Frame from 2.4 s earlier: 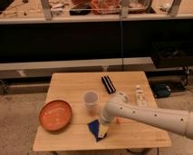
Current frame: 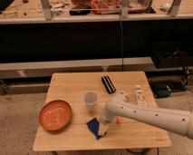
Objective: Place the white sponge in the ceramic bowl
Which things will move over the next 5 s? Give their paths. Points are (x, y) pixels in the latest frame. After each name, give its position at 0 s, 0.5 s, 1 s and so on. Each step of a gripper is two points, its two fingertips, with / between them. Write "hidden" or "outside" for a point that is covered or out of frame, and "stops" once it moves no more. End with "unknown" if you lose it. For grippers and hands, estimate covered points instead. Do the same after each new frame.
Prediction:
blue and white sponge: (97, 129) (97, 128) (97, 128) (97, 128) (97, 127) (97, 127) (97, 126) (97, 126) (97, 125) stops
robot's right gripper: (99, 129)/(98, 118) (99, 134)/(99, 114) (99, 134)/(99, 113) (99, 133)/(99, 113) (99, 132)/(100, 113) (99, 131)/(100, 112) (99, 131)/(99, 112) (99, 130)/(99, 111) (99, 129)/(99, 111) stops

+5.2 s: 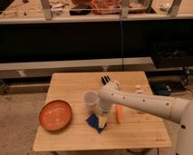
robot's right gripper: (100, 128)/(98, 109) (100, 128)/(98, 109) (100, 128)/(98, 110) (96, 132)/(96, 112) (94, 133)/(94, 113) (93, 134)/(95, 114) (91, 132)/(92, 119) (91, 126)/(92, 124) (92, 126)/(92, 124) (91, 124)/(92, 122) (91, 123)/(91, 120)

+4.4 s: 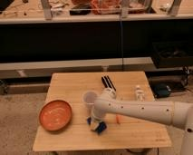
blue and white sponge: (97, 125) (96, 124) (94, 121) (92, 119) (87, 116) (80, 113) (72, 111) (69, 110) (66, 109) (64, 109) (63, 109)
robot's right gripper: (92, 125)/(92, 122) (91, 123)/(91, 121) (89, 121)/(90, 118) (87, 120)/(88, 114) (83, 115)/(83, 113) (76, 112)/(76, 111) (68, 111)/(68, 109) (65, 110)/(65, 109) (62, 111)/(62, 108) (60, 114)/(60, 105) (59, 119)/(59, 100)

